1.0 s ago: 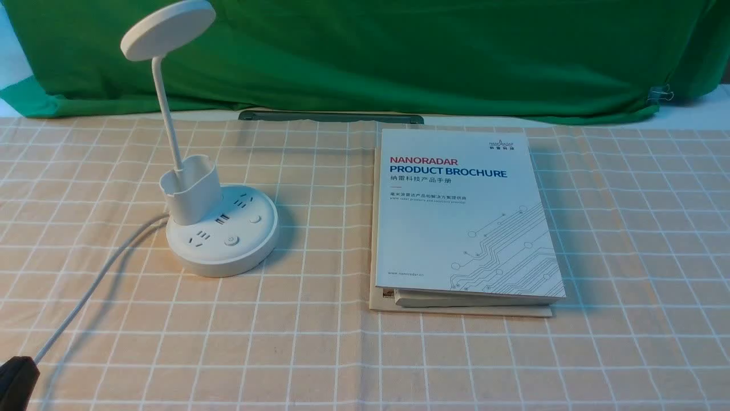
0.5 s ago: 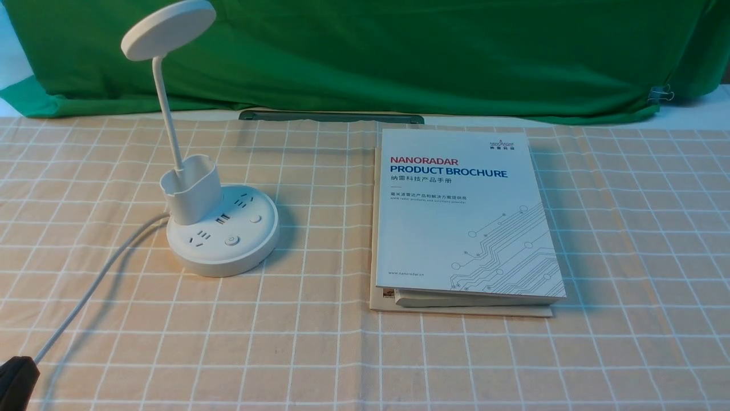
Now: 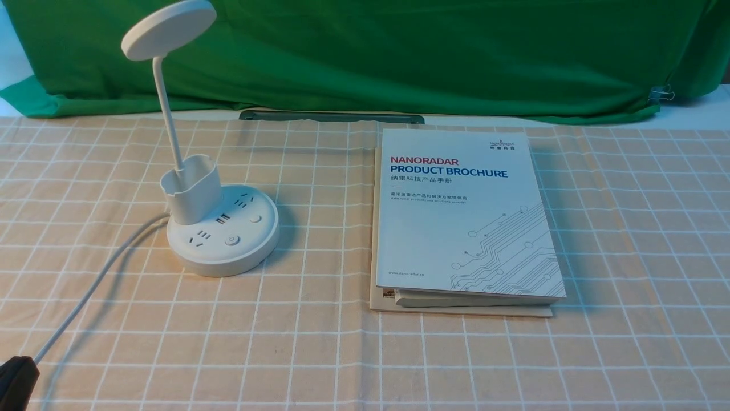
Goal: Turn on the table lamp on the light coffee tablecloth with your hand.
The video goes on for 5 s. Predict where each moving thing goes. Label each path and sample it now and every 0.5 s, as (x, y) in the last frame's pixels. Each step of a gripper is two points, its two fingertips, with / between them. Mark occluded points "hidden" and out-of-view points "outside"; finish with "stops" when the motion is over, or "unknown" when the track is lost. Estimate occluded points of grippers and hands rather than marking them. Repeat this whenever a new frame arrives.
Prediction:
robot's left gripper: (33, 365)/(33, 365) (33, 365)/(33, 365) outside outside (125, 284)/(125, 284) (261, 225)/(261, 225) (279, 206)/(279, 206) (276, 210)/(276, 210) (279, 211)/(279, 211) (249, 219)/(249, 219) (92, 223)/(92, 223)

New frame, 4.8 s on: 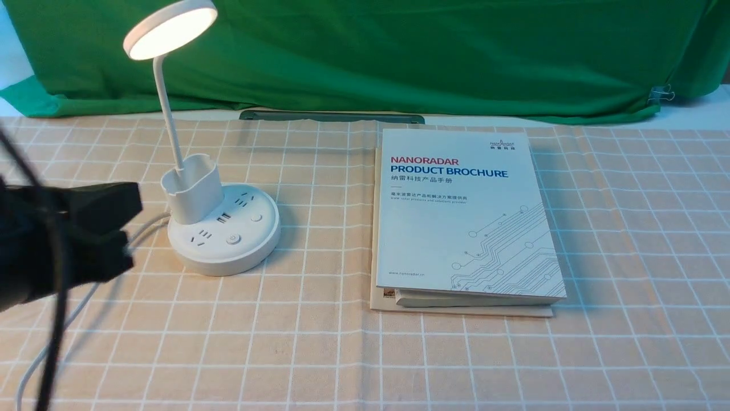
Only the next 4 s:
robot's left gripper: (155, 200)/(155, 200) (61, 234)/(61, 234) outside (12, 363)/(12, 363) stops

